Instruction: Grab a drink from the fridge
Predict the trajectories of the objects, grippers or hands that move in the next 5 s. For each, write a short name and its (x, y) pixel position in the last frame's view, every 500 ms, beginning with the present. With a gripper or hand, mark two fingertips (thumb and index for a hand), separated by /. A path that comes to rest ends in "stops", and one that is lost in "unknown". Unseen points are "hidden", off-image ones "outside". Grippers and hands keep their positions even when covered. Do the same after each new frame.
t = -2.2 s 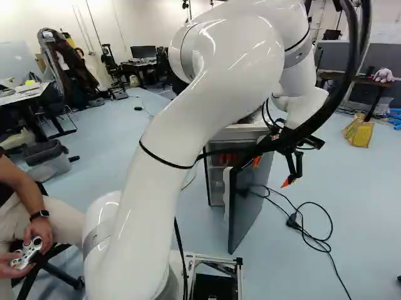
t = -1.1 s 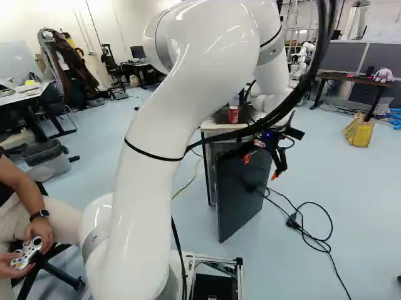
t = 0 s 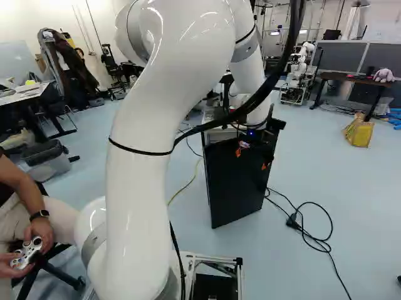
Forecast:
black mini fridge door: (240, 176) (239, 173) (238, 171) (238, 170) stops
robot gripper: (238, 157)/(263, 169) (234, 153)/(258, 165) (230, 149)/(254, 159) (225, 147)/(249, 156) (221, 145)/(244, 153) (217, 144)/(241, 151) (215, 143)/(238, 150) stops

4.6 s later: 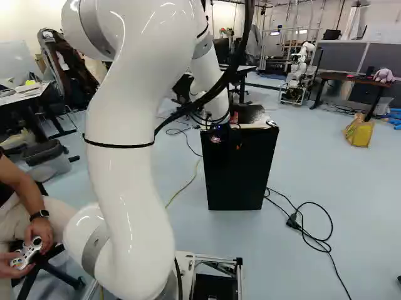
robot gripper: (215, 142)/(237, 149) (215, 142)/(237, 148) (213, 143)/(236, 151) (210, 143)/(236, 151) (212, 135)/(239, 143) (215, 125)/(243, 131) (219, 115)/(247, 118) (221, 110)/(249, 113) (221, 111)/(249, 113) (222, 113)/(249, 116) (223, 115)/(249, 117)

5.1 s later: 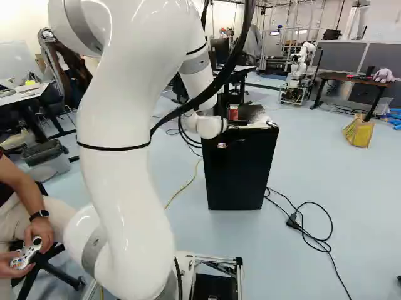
red soda can: (233, 115) (233, 115) (233, 115) (234, 114) (235, 113) (235, 105) (234, 102) (232, 105) (222, 110) (211, 116) (201, 121)
white game controller: (28, 254) (28, 254) (28, 254) (28, 254) (28, 254) (28, 254) (30, 255) (39, 259) hidden hidden hidden
robot gripper: (223, 116)/(249, 118) (224, 113)/(248, 115) (224, 112)/(247, 114) (227, 112)/(244, 113) (229, 112)/(242, 113) (230, 105)/(241, 106) (229, 102)/(240, 103) (227, 104)/(237, 105) (216, 110)/(228, 111) (206, 115)/(218, 116) (195, 121)/(208, 122)
hand on the left: (19, 254)/(33, 266) (21, 255)/(33, 266) (22, 255)/(33, 266) (17, 260)/(32, 266) (17, 259)/(32, 266) (18, 259)/(32, 266) (20, 266)/(34, 268) (29, 266)/(34, 273) outside outside outside
hand on the right: (28, 246)/(43, 252) (25, 246)/(43, 252) (26, 246)/(43, 252) (25, 245)/(43, 252) (24, 245)/(43, 252) (25, 246)/(43, 253) (31, 248)/(45, 254) (44, 244)/(58, 241) (46, 240)/(56, 237) (47, 237)/(53, 233) (49, 234)/(50, 229)

